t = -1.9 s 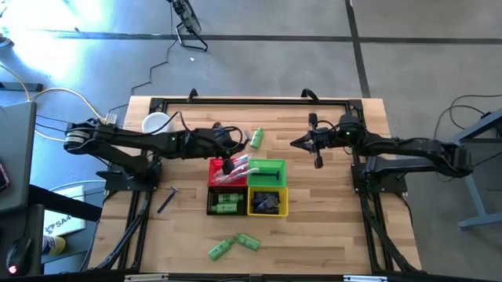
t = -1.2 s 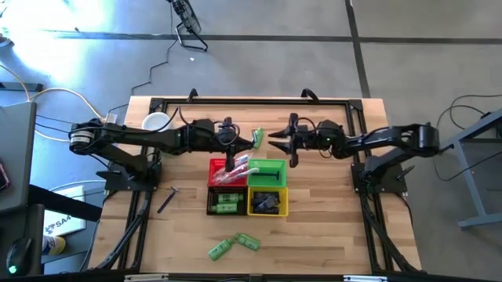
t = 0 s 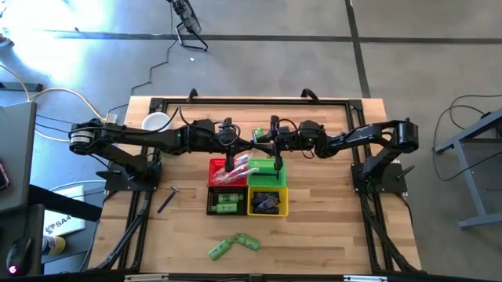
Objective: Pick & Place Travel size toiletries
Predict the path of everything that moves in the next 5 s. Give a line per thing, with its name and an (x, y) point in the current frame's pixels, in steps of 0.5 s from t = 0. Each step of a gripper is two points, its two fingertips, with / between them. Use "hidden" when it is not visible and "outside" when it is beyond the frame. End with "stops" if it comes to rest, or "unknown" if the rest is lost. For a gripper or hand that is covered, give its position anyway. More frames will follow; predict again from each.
dark blue disposable razor: (255, 142) (255, 142) (255, 142) (256, 140) (266, 153) (271, 165) (267, 177) stops
robot's left gripper: (253, 145)/(253, 146) (253, 145)/(253, 146) (252, 142)/(253, 147) (246, 135)/(247, 143) (242, 133)/(244, 140) (241, 134)/(243, 141) (241, 134)/(242, 142) (240, 135)/(242, 143) (239, 137)/(240, 144) (238, 137)/(240, 145) (246, 133)/(249, 139)
robot's right gripper: (252, 145)/(252, 142) (252, 144)/(252, 143) (252, 144)/(252, 143) (256, 143)/(256, 141) (265, 155)/(265, 153) (271, 167)/(271, 166) (271, 168)/(272, 162) (272, 157)/(273, 151) (277, 139)/(278, 139) (279, 136)/(279, 136) (282, 139)/(282, 138)

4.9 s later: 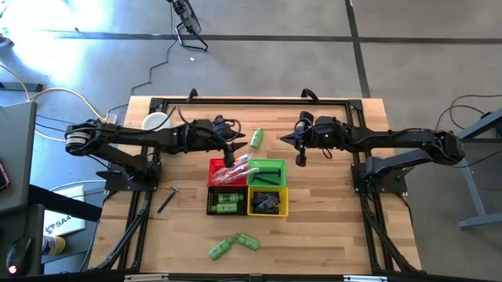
robot's left gripper: (245, 135)/(247, 142) (252, 127)/(255, 132) (253, 123)/(257, 128) (254, 122)/(257, 126) (254, 123)/(257, 127) (251, 118)/(258, 127) (248, 119)/(258, 130) (252, 116)/(262, 125) (253, 123)/(264, 131) (251, 128)/(262, 135) (252, 132)/(263, 140)
robot's right gripper: (281, 139)/(281, 139) (294, 140)/(294, 140) (305, 130)/(305, 130) (315, 124)/(315, 124) stops

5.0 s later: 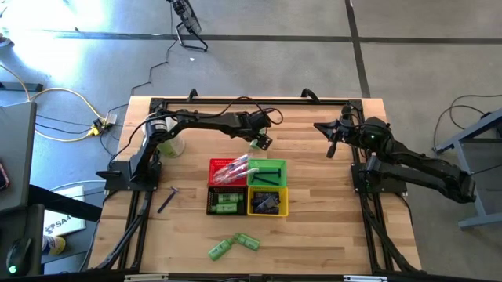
small green bottle: (256, 138) (256, 138) (258, 138) (259, 138) (259, 137) (258, 131) (254, 143) (249, 169) (245, 183) (241, 195) (239, 200)
robot's left gripper: (252, 132)/(263, 140) (253, 136)/(263, 143) (253, 136)/(262, 143) (254, 137)/(261, 141) (254, 137)/(261, 141) (256, 132)/(262, 137) (246, 131)/(251, 138) (235, 164)/(238, 174) (228, 192)/(231, 202) (225, 200)/(228, 209) (225, 199)/(228, 209)

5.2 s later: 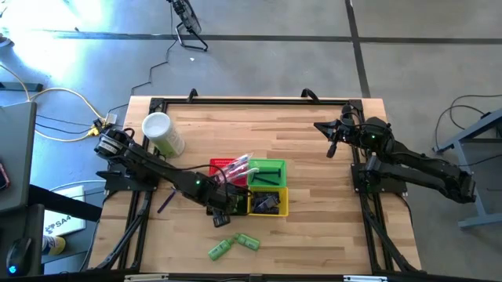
small green bottle: (239, 200) (238, 200) hidden hidden hidden (224, 202) stops
robot's left gripper: (225, 198)/(228, 210) (225, 199)/(227, 209) (229, 201)/(229, 207) (238, 204)/(238, 210) (249, 208)/(249, 214) (250, 205)/(250, 211) (255, 201)/(256, 214) (270, 207)/(269, 221) (273, 224)/(272, 238) (258, 229)/(259, 242) (251, 238)/(251, 251)
robot's right gripper: (314, 124)/(314, 124) (314, 124)/(314, 124) (314, 124)/(314, 124) (314, 125)/(314, 125) (313, 129)/(313, 129) (312, 134)/(312, 134) (311, 138)/(311, 138) stops

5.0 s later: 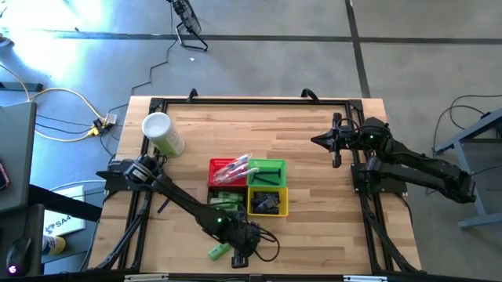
robot's left gripper: (251, 238)/(251, 251) (246, 235)/(246, 247) (245, 236)/(245, 248) (245, 236)/(245, 248) (244, 237)/(245, 248) (244, 238)/(245, 248) (246, 236)/(246, 246) (242, 233)/(243, 244) (231, 217)/(232, 228) (228, 197)/(228, 207) (228, 191)/(229, 201)

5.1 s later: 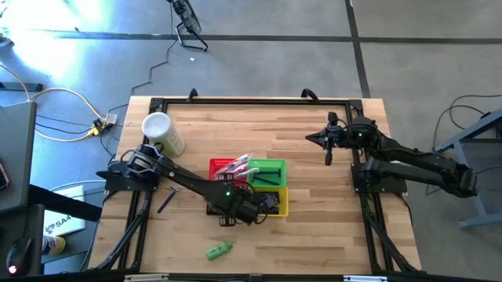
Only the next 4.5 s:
robot's left gripper: (228, 191)/(229, 201) (227, 190)/(227, 200) (229, 190)/(230, 203) (225, 201)/(227, 215) (226, 218)/(229, 232) (222, 229)/(227, 243) (221, 237)/(227, 251) (220, 243)/(226, 257) stops

